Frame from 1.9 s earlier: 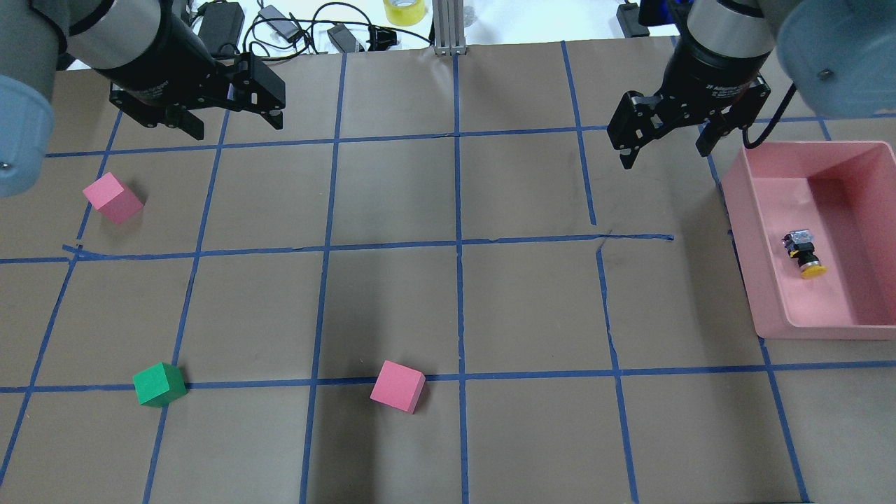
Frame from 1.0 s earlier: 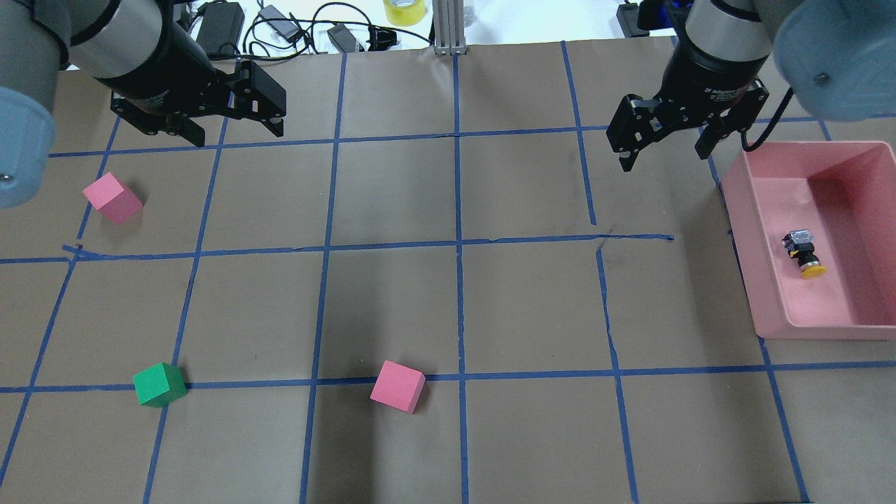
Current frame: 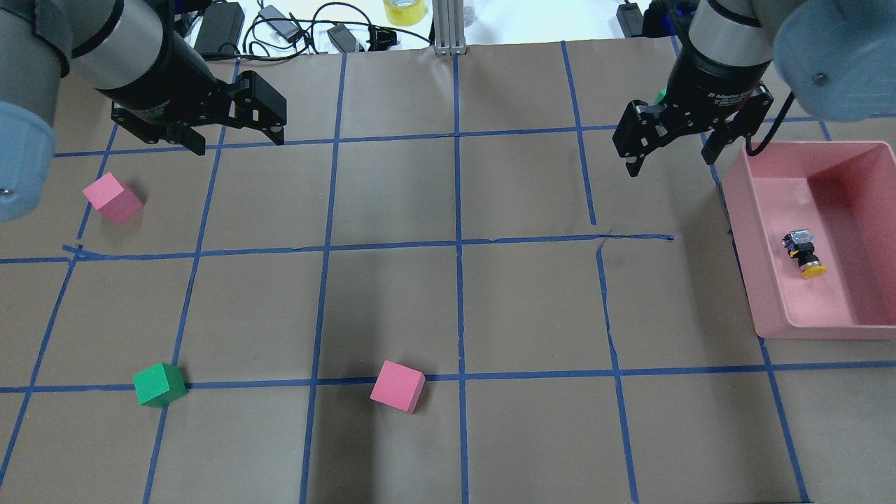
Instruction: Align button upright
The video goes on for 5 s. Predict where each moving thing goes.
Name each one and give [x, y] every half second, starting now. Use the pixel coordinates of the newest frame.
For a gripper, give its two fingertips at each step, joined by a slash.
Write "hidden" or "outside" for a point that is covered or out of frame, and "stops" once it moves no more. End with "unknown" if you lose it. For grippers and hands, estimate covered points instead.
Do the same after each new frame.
robot's left gripper: [206, 148]/[278, 137] [206, 148]/[278, 137] [206, 148]/[278, 137] [206, 148]/[277, 137] [206, 149]/[277, 138] [205, 149]/[277, 138] [206, 151]/[278, 141] [206, 153]/[278, 142] [207, 164]/[279, 153] stops
robot's right gripper: [633, 171]/[702, 160] [691, 158]/[764, 151] [788, 175]/[860, 174] [825, 207]/[890, 209] [808, 222]/[868, 225] [796, 236]/[852, 239] [787, 246]/[841, 250] [794, 255]/[834, 259] [819, 250]/[830, 251] [847, 228]/[848, 228] [832, 232]/[854, 234]

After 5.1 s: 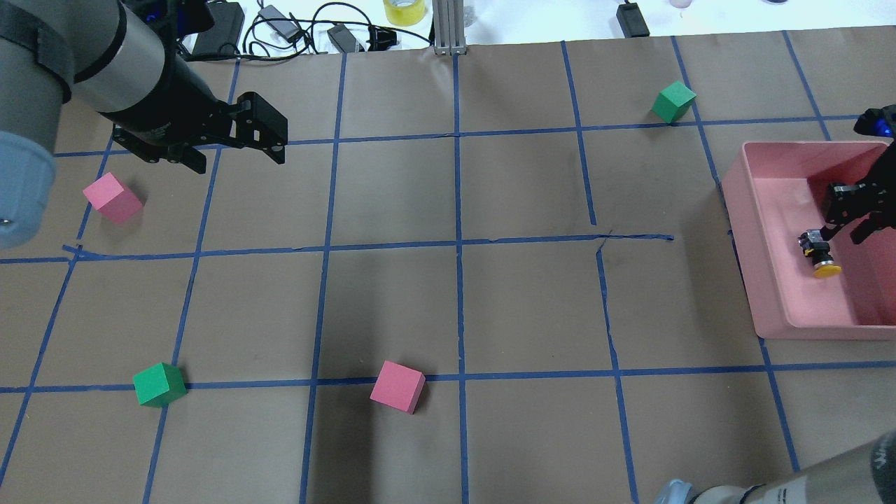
robot's right gripper: [828, 235]/[853, 238] [797, 260]/[852, 267] [792, 275]/[847, 283] [793, 284]/[847, 291] [802, 281]/[858, 287] [809, 245]/[865, 254] [804, 229]/[859, 239] [798, 235]/[852, 245] [788, 245]/[841, 256] [794, 257]/[822, 263] [803, 256]/[822, 260]

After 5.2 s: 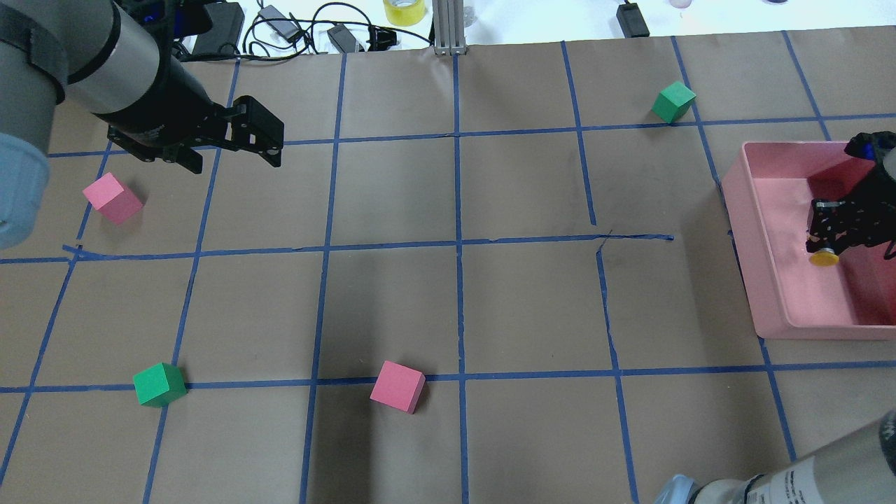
yellow and black push button: [822, 241] [843, 215] [851, 198] [822, 179] [757, 171] [695, 172] [649, 174] [603, 176] [564, 182] [527, 187] [497, 189]
robot's right gripper: [811, 248]/[830, 252] [833, 217]/[853, 222] [839, 202]/[861, 206] [808, 184]/[830, 186] [746, 179]/[768, 179] [676, 180]/[696, 180] [623, 181]/[643, 180] [589, 183]/[608, 183] [545, 189]/[564, 189] [513, 195]/[531, 195] [486, 196]/[503, 197]

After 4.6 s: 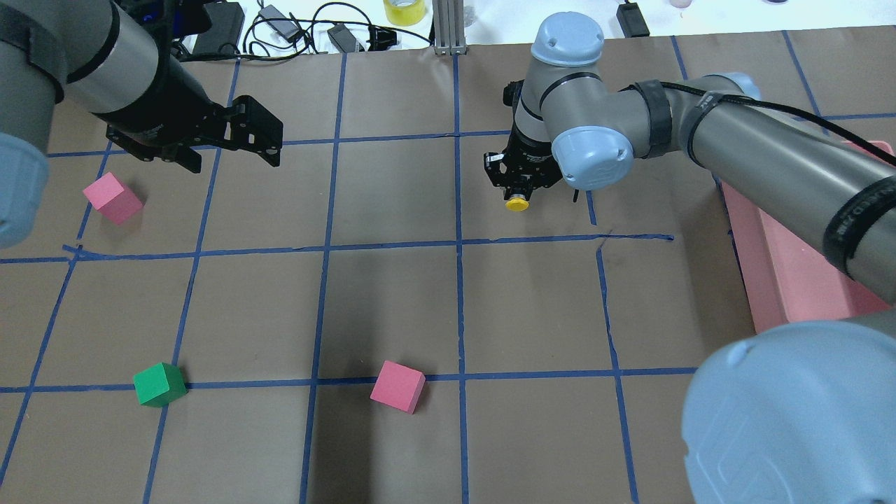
yellow and black push button: [517, 189] [488, 189] [478, 189] [468, 189] [459, 192] [452, 196] stops
robot's left gripper: [202, 166]/[274, 159] [202, 166]/[274, 159] [202, 166]/[274, 159] [202, 166]/[274, 159] [202, 166]/[274, 159] [203, 166]/[274, 159] [203, 166]/[274, 159] [203, 166]/[274, 159] [203, 166]/[275, 159] [206, 170]/[277, 162] [235, 186]/[302, 179]
robot's right gripper: [506, 196]/[523, 197] [479, 196]/[496, 196] [469, 196]/[485, 196] [459, 195]/[476, 196] [447, 199]/[463, 200] [443, 202]/[459, 203] [439, 208]/[455, 209] [439, 210]/[455, 211] [437, 209]/[456, 210] [432, 202]/[463, 203] [459, 184]/[509, 183]

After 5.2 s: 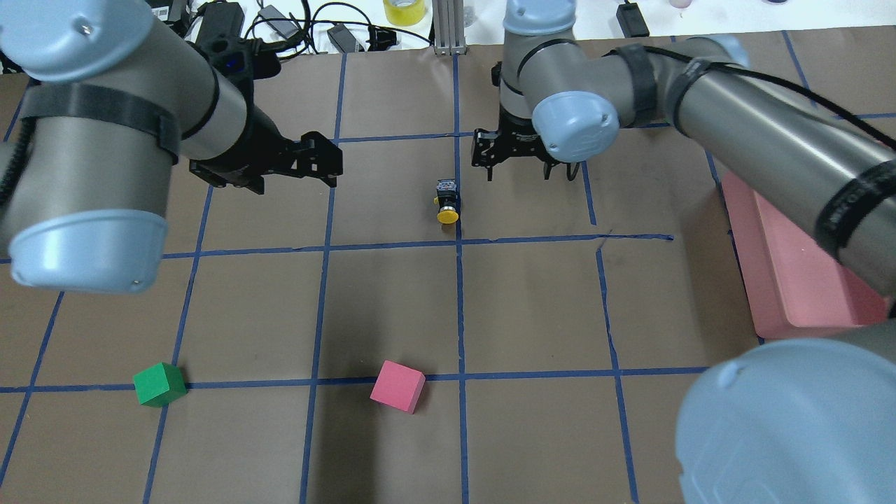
yellow and black push button: [448, 202] [448, 202] [448, 202] [448, 202] [448, 202] [448, 202] [448, 202] [448, 202] [449, 191] [451, 177] [462, 189]
robot's left gripper: [265, 187]/[331, 179] [345, 195]/[401, 188] [392, 194]/[444, 192] [411, 204]/[458, 204] [420, 206]/[464, 206] [423, 200]/[465, 198] [423, 203]/[463, 201] [433, 203]/[455, 203] [440, 197]/[457, 196] [444, 178]/[462, 176] [456, 200]/[472, 189]
robot's right gripper: [492, 177]/[544, 177] [585, 168]/[649, 169] [620, 184]/[692, 181] stops

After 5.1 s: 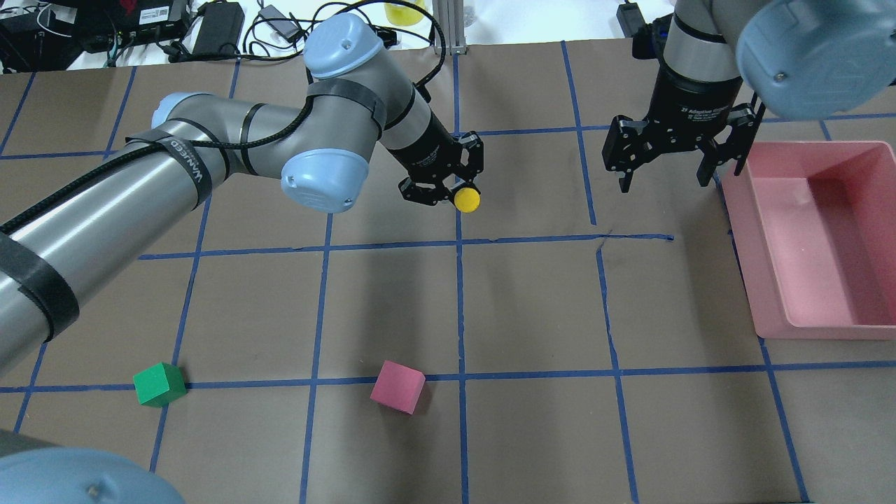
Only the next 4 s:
yellow and black push button: [463, 192] [457, 180] [459, 198] [460, 211] [461, 222] stops
robot's left gripper: [457, 200]/[473, 189] [453, 189]/[463, 172] [455, 205]/[464, 188] [461, 227]/[469, 210] [459, 231]/[467, 215] [449, 238]/[466, 206] [429, 207]/[456, 163] [386, 156]/[430, 104] [283, 150]/[353, 120]

